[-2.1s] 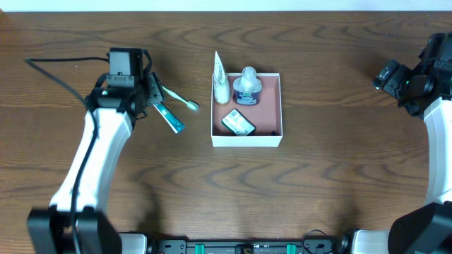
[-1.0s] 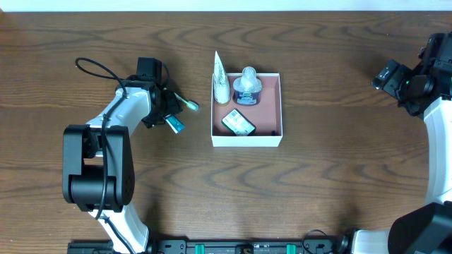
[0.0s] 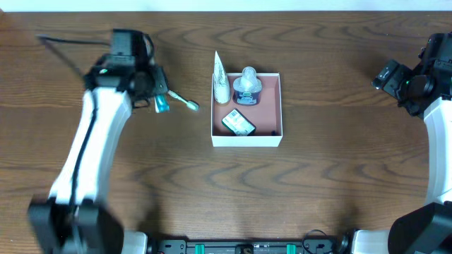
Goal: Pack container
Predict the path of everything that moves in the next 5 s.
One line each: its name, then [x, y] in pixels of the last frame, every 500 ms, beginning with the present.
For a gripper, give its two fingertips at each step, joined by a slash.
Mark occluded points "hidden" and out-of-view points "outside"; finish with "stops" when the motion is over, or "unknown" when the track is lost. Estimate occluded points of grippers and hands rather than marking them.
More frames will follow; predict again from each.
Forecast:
teal toothpaste tube: [159, 96] hidden hidden hidden hidden [254, 109] stops
robot's left gripper: [163, 76]/[164, 76] [237, 82]/[238, 83] [266, 103]/[266, 104] [262, 102]/[262, 112] [261, 93]/[262, 106] [220, 50]/[233, 63] [141, 35]/[169, 32] [168, 69]/[189, 62] [176, 89]/[197, 79] [179, 98]/[199, 89] [184, 99]/[194, 94]

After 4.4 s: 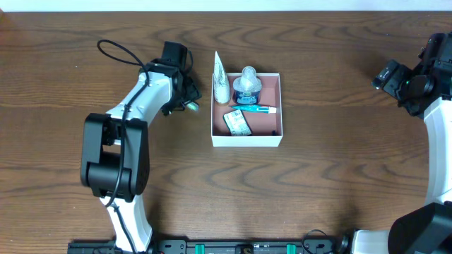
green and white toothbrush: [174, 95] [173, 94] [172, 94] [170, 94] [174, 39] [257, 87] hidden hidden hidden hidden [245, 120]
robot's left gripper: [179, 97]/[199, 87] [183, 100]/[196, 93] [189, 96]/[190, 96] [182, 96]/[183, 95] [184, 55]/[185, 55] [251, 93]/[251, 94] [249, 111]/[249, 112] [242, 110]/[242, 111] [241, 98]/[240, 121] [256, 105]/[254, 134] [264, 122]/[272, 167]

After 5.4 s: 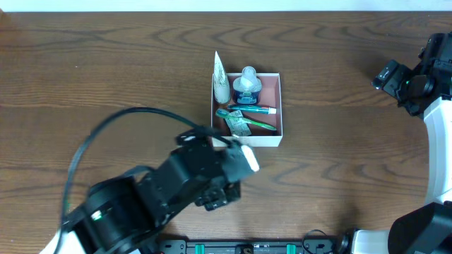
robot's left gripper: [232, 128]/[251, 174] [117, 146]/[167, 171] [59, 160]/[115, 158] [103, 113]/[153, 120] [127, 123]/[171, 136] [128, 128]/[169, 138] [134, 132]/[172, 139] [136, 137]/[173, 142] stops
robot's right gripper: [380, 78]/[412, 100] [380, 78]/[412, 100] [380, 78]/[412, 100] [380, 78]/[412, 100] [380, 78]/[412, 100] [380, 78]/[412, 100] [380, 78]/[412, 100] [380, 78]/[412, 100] [380, 78]/[412, 100] [380, 78]/[412, 100] [347, 66]/[387, 80]

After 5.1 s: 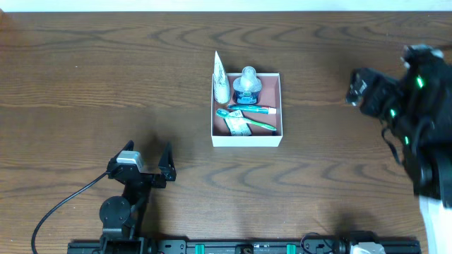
robot's right gripper: [353, 71]/[394, 85] [357, 101]/[399, 106] [336, 132]/[380, 125] [329, 137]/[372, 129] [321, 144]/[359, 135] stops

